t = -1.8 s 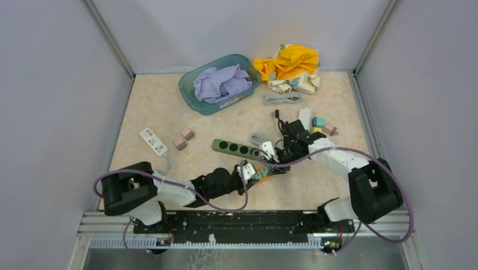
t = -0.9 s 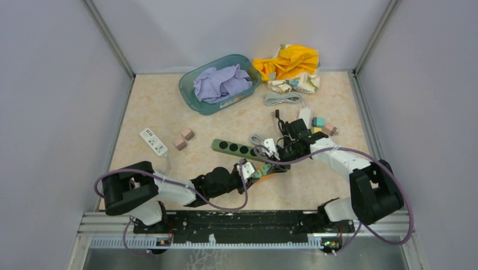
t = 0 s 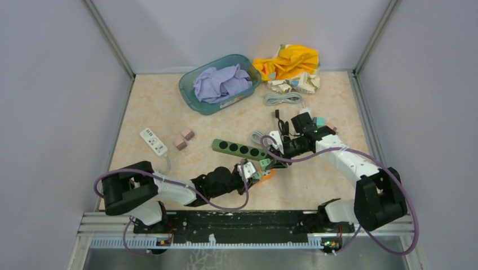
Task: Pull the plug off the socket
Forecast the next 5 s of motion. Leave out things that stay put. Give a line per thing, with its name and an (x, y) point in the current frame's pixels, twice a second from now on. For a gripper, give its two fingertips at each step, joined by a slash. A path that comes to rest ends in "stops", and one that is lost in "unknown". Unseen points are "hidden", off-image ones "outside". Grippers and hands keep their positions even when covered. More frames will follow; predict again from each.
green cube plug: (265, 163) (265, 163) (264, 163) (263, 163) (257, 158) (252, 148) (252, 144) hidden hidden hidden hidden
green cube plug: (256, 178) (260, 183) (263, 188) stops
robot's left gripper: (256, 174)/(259, 180) (252, 172)/(260, 187) (251, 167)/(261, 184) (249, 164)/(259, 183) (239, 162)/(250, 179) (233, 143)/(248, 151) (238, 145)/(255, 152) (247, 147)/(257, 152) (245, 149)/(255, 153) (219, 157)/(228, 158) (194, 161)/(203, 158)
robot's right gripper: (265, 167)/(264, 162) (265, 166)/(264, 160) (264, 166)/(263, 161) (263, 167)/(261, 161) (258, 163)/(257, 158) (250, 148)/(251, 147) (249, 146)/(251, 146) (250, 146)/(251, 146) (249, 146)/(252, 146) (249, 146)/(253, 145) (252, 145)/(256, 144)

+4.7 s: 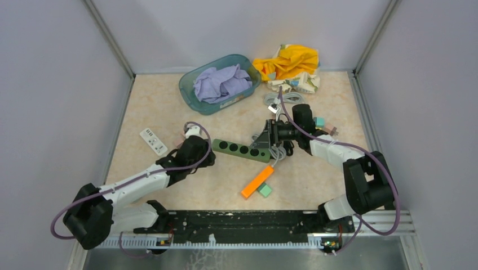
robot's left gripper: (205, 157)/(215, 156) (189, 162)/(198, 159) (184, 160)/(193, 155) (179, 162)/(196, 152) (189, 158)/(205, 151) (200, 157)/(214, 152) (210, 158)/(221, 156) (221, 159)/(229, 161) (239, 167)/(249, 175) (244, 180)/(257, 190) (251, 186)/(257, 190)
robot's right gripper: (250, 146)/(255, 144) (252, 145)/(257, 143) (253, 144)/(258, 142) (254, 143)/(259, 141) (255, 142)/(261, 139) stops

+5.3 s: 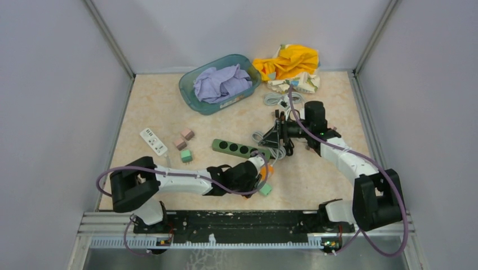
orange power strip: (258, 182) (250, 181) stops
green cube plug: (264, 190) (255, 186) (255, 182) hidden hidden hidden hidden (252, 185) hidden (255, 181) (254, 181)
robot's left gripper: (250, 186)/(256, 190) (242, 186)/(246, 189) (244, 186)/(247, 187) (246, 189)/(249, 189) (245, 190)/(248, 190) stops
robot's right gripper: (259, 143)/(263, 136) (261, 153)/(263, 135) (266, 184)/(257, 162) (260, 191)/(253, 180) (254, 187)/(250, 182) (255, 187)/(251, 182) (254, 187)/(251, 182) (253, 187)/(250, 182) (252, 190)/(248, 185) (254, 185)/(252, 179) (252, 187)/(249, 181)

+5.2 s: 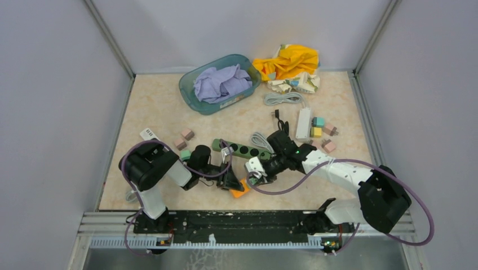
orange power strip: (247, 183) (248, 183) (247, 183) (247, 183) (247, 183) (247, 180) (245, 174) (238, 161) (221, 143) (201, 131) (183, 124)
green cube plug: (253, 180) (254, 181) (255, 181) (259, 178) (269, 159) (284, 135) hidden (305, 148) stops
robot's left gripper: (242, 191)/(244, 190) (242, 191)/(244, 190) (242, 191)/(244, 190) (242, 192)/(243, 191) (240, 190)/(242, 190) (238, 188)/(240, 189) (237, 183)/(239, 184) (231, 169)/(234, 170) (214, 152)/(218, 153) (196, 140)/(200, 139) (177, 131)/(181, 128)
robot's right gripper: (252, 184)/(249, 179) (257, 187)/(254, 182) (258, 182)/(256, 176) (259, 183)/(256, 178) (267, 159)/(267, 153) (291, 133)/(294, 129) (292, 143)/(299, 136) (290, 140)/(300, 130) (286, 137)/(296, 124) stops

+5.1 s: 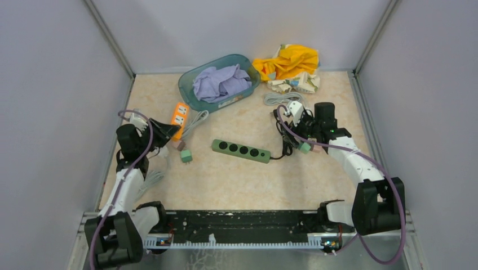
orange power strip: (179, 122) (174, 123) (173, 126) (171, 127) (168, 123) (164, 117) stops
robot's left gripper: (176, 129)/(179, 126) (173, 129)/(175, 125) (173, 134)/(175, 129) (161, 135)/(169, 121) (152, 137)/(161, 121) (153, 136)/(163, 121) (164, 132)/(173, 119) (173, 130)/(180, 121) (190, 125)/(198, 126) (205, 122)/(218, 129) (198, 122)/(212, 129)
robot's right gripper: (284, 138)/(294, 124) (284, 138)/(294, 124) (284, 139)/(294, 124) (284, 140)/(293, 125) (283, 140)/(293, 125) (283, 140)/(293, 125) (283, 140)/(293, 125) (283, 140)/(293, 125) (282, 140)/(292, 125) (281, 136)/(292, 120) (278, 127)/(290, 110)

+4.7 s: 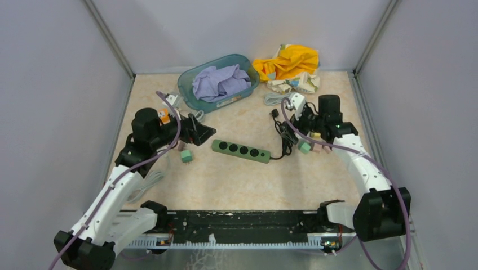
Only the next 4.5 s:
robot's left gripper: (201, 123)/(215, 130) (196, 123)/(211, 129) (188, 119)/(205, 125) (184, 118)/(202, 124) stops
robot's right gripper: (281, 134)/(292, 117) (277, 114)/(290, 95) (280, 101)/(296, 84) (285, 100)/(303, 84) (285, 100)/(305, 84) stops

